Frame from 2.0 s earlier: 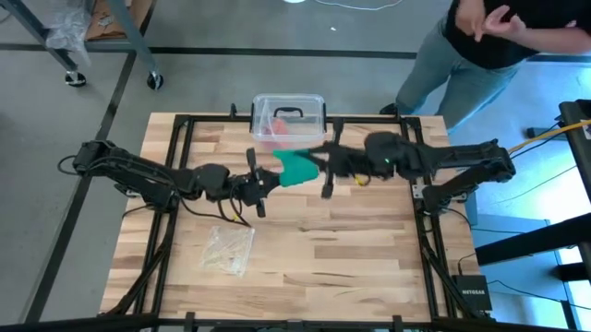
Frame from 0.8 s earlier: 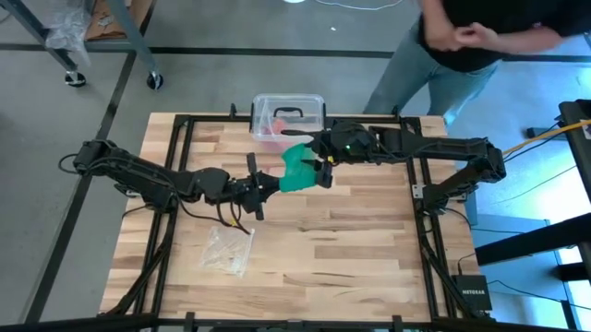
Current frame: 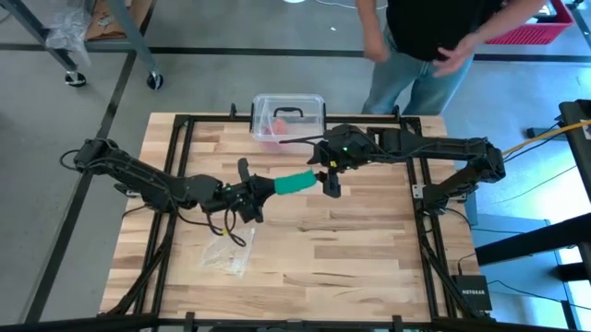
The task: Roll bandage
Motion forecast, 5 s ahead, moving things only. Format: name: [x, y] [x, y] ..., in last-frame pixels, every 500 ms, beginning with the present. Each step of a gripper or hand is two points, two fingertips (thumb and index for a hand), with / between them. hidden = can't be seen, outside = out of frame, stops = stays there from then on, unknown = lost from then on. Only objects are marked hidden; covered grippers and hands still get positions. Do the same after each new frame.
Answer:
green bandage: [295, 182] [294, 180] [296, 172] [296, 174] [291, 176] [289, 170] [291, 175] [295, 179] [296, 175] [296, 172] [296, 178]
hand on the left: [387, 54]/[382, 63] [458, 40]/[455, 51] [474, 32]/[470, 42] [461, 23]/[457, 34] [420, 4]/[413, 11] [408, 7]/[402, 16] [407, 18]/[403, 28] [431, 21]/[425, 31] [458, 20]/[451, 30] [475, 20]/[466, 30] [479, 25]/[471, 35]
hand on the right: [439, 49]/[434, 64] [472, 23]/[454, 26] [489, 17]/[472, 29] [473, 13]/[459, 23] [416, 1]/[399, 6] [411, 2]/[398, 5] [409, 7]/[403, 15] [435, 1]/[426, 9] [467, 7]/[453, 18] [485, 13]/[468, 26] [490, 16]/[474, 30]
robot's left gripper: [284, 185]/[285, 186] [283, 184]/[283, 184] [285, 176]/[286, 177] [286, 178]/[286, 178] [279, 180]/[280, 181] [276, 171]/[276, 172] [279, 173]/[279, 174] [286, 179]/[287, 179] stops
robot's right gripper: [308, 178]/[309, 164] [324, 178]/[324, 162] [307, 173]/[309, 158] [301, 174]/[302, 161] [301, 165]/[302, 164] [301, 181]/[301, 180] [301, 188]/[301, 188] [302, 191]/[302, 190] [301, 191]/[300, 179] [294, 190]/[294, 177] [296, 193]/[297, 181]

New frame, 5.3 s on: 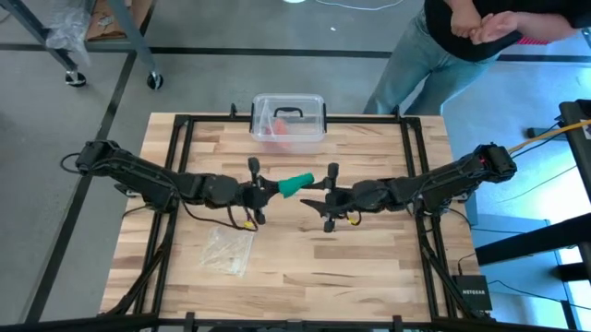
green bandage: [295, 184] [298, 195] [301, 207] [302, 212] [303, 217] [303, 206] [301, 199] [300, 199] [300, 195] [297, 194] [295, 194]
hand on the left: [478, 29]/[471, 38] [449, 24]/[445, 33] outside outside outside outside [447, 22]/[441, 34] [410, 4]/[404, 10] outside outside outside
hand on the right: [490, 17]/[475, 32] [456, 7]/[447, 20] outside outside outside outside [444, 8]/[432, 22] [490, 90]/[494, 102] [440, 59]/[440, 71] [421, 30]/[422, 41] [400, 9]/[402, 19]
robot's left gripper: [286, 186]/[286, 186] [291, 199]/[291, 200] [292, 208]/[292, 208] [294, 214]/[294, 215] [294, 219]/[294, 219] [290, 212]/[290, 213] [291, 200]/[291, 201] [289, 198]/[289, 198] [290, 195]/[290, 196] [289, 195]/[290, 195] [277, 195]/[277, 196]
robot's right gripper: [300, 199]/[301, 187] [302, 204]/[302, 193] [305, 203]/[306, 192] [313, 207]/[312, 196] [311, 214]/[309, 203] [320, 206]/[318, 195] [324, 198]/[324, 187] [320, 199]/[321, 188] [313, 200]/[314, 189] [310, 199]/[310, 195] [309, 195]/[309, 195]

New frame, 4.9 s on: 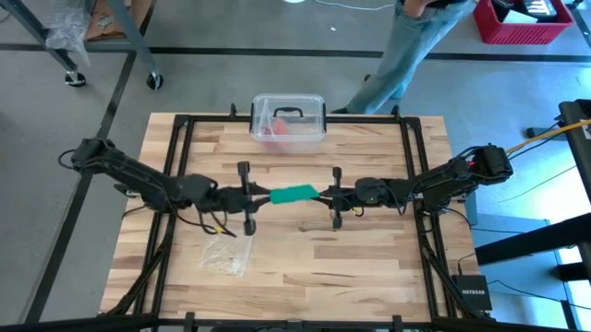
hand on the left: outside outside outside outside [287, 5]/[286, 13] [302, 7]/[302, 15] [337, 7]/[334, 14] [351, 13]/[348, 21] [355, 18]/[352, 25] [357, 14]/[353, 21] [362, 12]/[359, 19]
hand on the right: [405, 7]/[408, 17] [378, 17]/[380, 27] [351, 27]/[351, 38] [330, 29]/[331, 40] [332, 27]/[333, 37] [342, 38]/[343, 48] [374, 45]/[375, 55] [391, 48]/[393, 58] [396, 51]/[398, 61] [397, 49]/[398, 59] [406, 41]/[406, 51]
robot's left gripper: [281, 194]/[281, 195] [274, 173]/[275, 174] [281, 169]/[281, 170] [289, 182]/[289, 182] [291, 193]/[291, 193] [291, 194]/[291, 194] [291, 194]/[291, 195] [291, 195]/[291, 195] [290, 191]/[290, 192] [290, 193]/[290, 193] [288, 188]/[288, 188]
robot's right gripper: [310, 197]/[310, 196] [305, 211]/[305, 211] [304, 234]/[304, 234] [299, 208]/[299, 208] [300, 170]/[300, 169] [299, 174]/[300, 161] [302, 172]/[304, 157] [320, 178]/[320, 162] [310, 184]/[310, 169] [309, 184]/[308, 173] [308, 182]/[308, 181]

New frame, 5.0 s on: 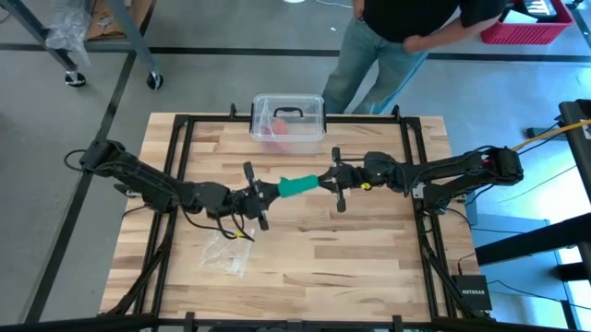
green bandage: [298, 185] [296, 183] [296, 178] [295, 174] [302, 189] [307, 206] [306, 203] [305, 202] [305, 198] [306, 203] [303, 202]
hand on the left: [362, 12]/[359, 19] [356, 14]/[355, 21] [352, 13]/[349, 21] [347, 13]/[344, 20] [339, 2]/[336, 6] [345, 46]/[336, 55] [338, 49]/[330, 58] [333, 61]/[326, 70] [326, 71]/[319, 81] [320, 62]/[313, 70] [324, 56]/[318, 64]
hand on the right: [406, 41]/[406, 51] [405, 35]/[405, 44] [400, 36]/[400, 45] [394, 37]/[395, 46] [380, 32]/[380, 42] [391, 30]/[392, 38] [390, 34]/[392, 42] [390, 36]/[392, 44] outside outside outside
robot's left gripper: [288, 188]/[288, 188] [287, 182]/[287, 182] [288, 183]/[288, 184] [288, 178]/[288, 179] [293, 191]/[293, 191] [299, 205]/[299, 206] [299, 203]/[299, 203] [299, 203]/[299, 203] [298, 198]/[298, 202] [288, 195]/[287, 202] [297, 207]/[295, 215]
robot's right gripper: [308, 182]/[308, 181] [309, 188]/[309, 188] [311, 195]/[309, 188] [312, 201]/[310, 191] [326, 193]/[324, 182] [317, 197]/[316, 187] [312, 210]/[309, 194] [305, 211]/[304, 195] [304, 201]/[304, 197] [310, 206]/[310, 201] [302, 205]/[302, 200]

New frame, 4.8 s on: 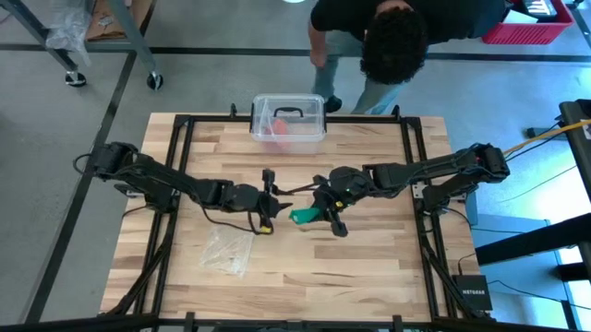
green bandage: [306, 215] [306, 197] [322, 208] [330, 224] [329, 225] [330, 228] [330, 230] stops
hand on the left: [325, 59]/[319, 67] [328, 50]/[321, 59] [337, 34]/[332, 45] [331, 6]/[329, 16] outside outside outside outside outside outside [278, 2]/[275, 8]
hand on the right: outside outside [400, 42]/[401, 51] [373, 34]/[376, 45] [351, 11]/[355, 23] [349, 4]/[353, 12] [337, 14]/[342, 24] [319, 24]/[325, 36] [295, 15]/[300, 26] [307, 13]/[315, 21] [334, 15]/[347, 20]
robot's left gripper: [293, 196]/[292, 204] [298, 208]/[297, 216] [283, 203]/[283, 212] [276, 203]/[276, 211] stops
robot's right gripper: [307, 221]/[305, 216] [302, 200]/[302, 195] [326, 220]/[325, 215] [334, 228]/[333, 224] [334, 231]/[334, 219] [335, 231]/[334, 217] [332, 241]/[331, 225] [336, 239]/[335, 224] [335, 239]/[334, 223] [336, 239]/[335, 226] [336, 241]/[335, 229]

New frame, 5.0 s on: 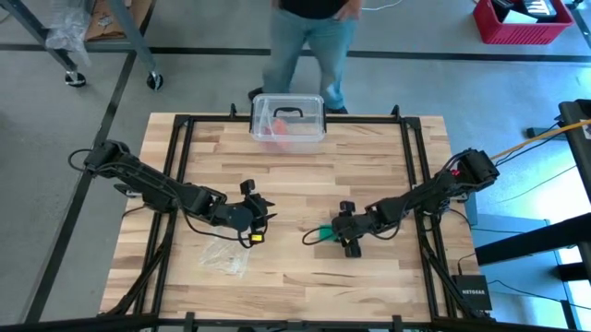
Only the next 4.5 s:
green bandage: [331, 233] [333, 247] stops
clear plastic bag: [227, 250] [227, 250] [227, 250] [227, 248] [228, 242] [230, 224] [228, 219] [226, 217] [243, 226] [261, 234]
hand on the left: [278, 2]/[275, 8] [307, 1]/[301, 5] [326, 35]/[312, 41] [354, 39]/[339, 44] [384, 15]/[369, 17] outside outside outside outside [418, 3]/[408, 6]
hand on the right: [336, 15]/[349, 20] [385, 10]/[393, 16] [404, 31]/[408, 36] [435, 51]/[439, 58] [458, 57]/[462, 66] [434, 44]/[442, 55] [422, 28]/[435, 40] [415, 10]/[432, 24] [446, 25]/[460, 35] [478, 39]/[488, 47]
robot's left gripper: [275, 205]/[276, 213] [270, 208]/[271, 217] [252, 236]/[254, 243] [246, 238]/[250, 244] [250, 243]/[250, 243] [255, 240]/[255, 240] [241, 237]/[244, 247] [242, 230]/[244, 237] [245, 236]/[245, 236] [270, 231]/[270, 231]
robot's right gripper: [336, 242]/[335, 229] [341, 244]/[340, 226] [327, 245]/[325, 227] [327, 245]/[324, 227] [327, 244]/[324, 226] [332, 246]/[329, 227] [333, 246]/[331, 228] [333, 246]/[331, 228] [332, 246]/[329, 228] [319, 243]/[316, 223]

